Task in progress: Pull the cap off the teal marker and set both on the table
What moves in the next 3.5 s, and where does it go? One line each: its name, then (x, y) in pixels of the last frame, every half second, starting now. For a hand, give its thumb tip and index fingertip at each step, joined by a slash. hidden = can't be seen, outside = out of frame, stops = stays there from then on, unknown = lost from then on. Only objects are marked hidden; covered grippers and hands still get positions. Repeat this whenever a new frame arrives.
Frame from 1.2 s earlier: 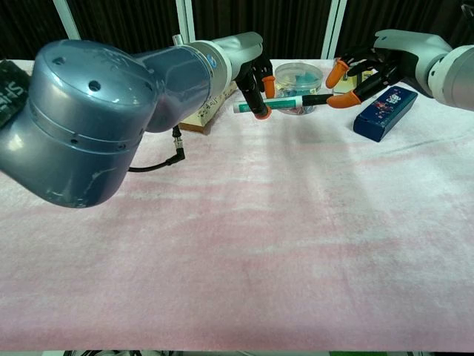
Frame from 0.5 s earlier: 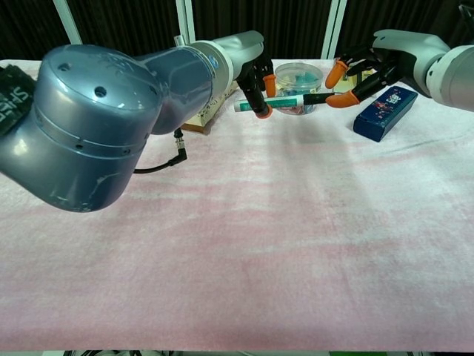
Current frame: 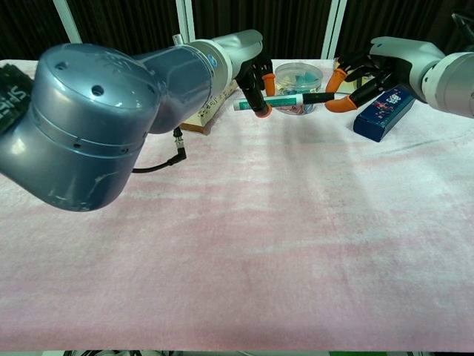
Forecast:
teal marker: (274, 102) (275, 103) (270, 102) (245, 108) (219, 134) (223, 158) stops
black marker cap: (318, 98) (319, 98) (335, 95) (356, 105) (354, 140) (338, 167) stops
left robot hand: (267, 113)/(270, 95) (268, 114)/(271, 97) (262, 113)/(266, 96) (236, 119)/(240, 102) (209, 143)/(214, 125) (215, 151)/(225, 112) (157, 113)/(178, 41) (69, 87)/(101, 1)
right robot hand: (326, 105)/(329, 93) (326, 104)/(330, 92) (342, 102)/(346, 90) (362, 112)/(367, 101) (364, 141)/(366, 123) (385, 136)/(385, 94) (433, 102)/(438, 43) outside

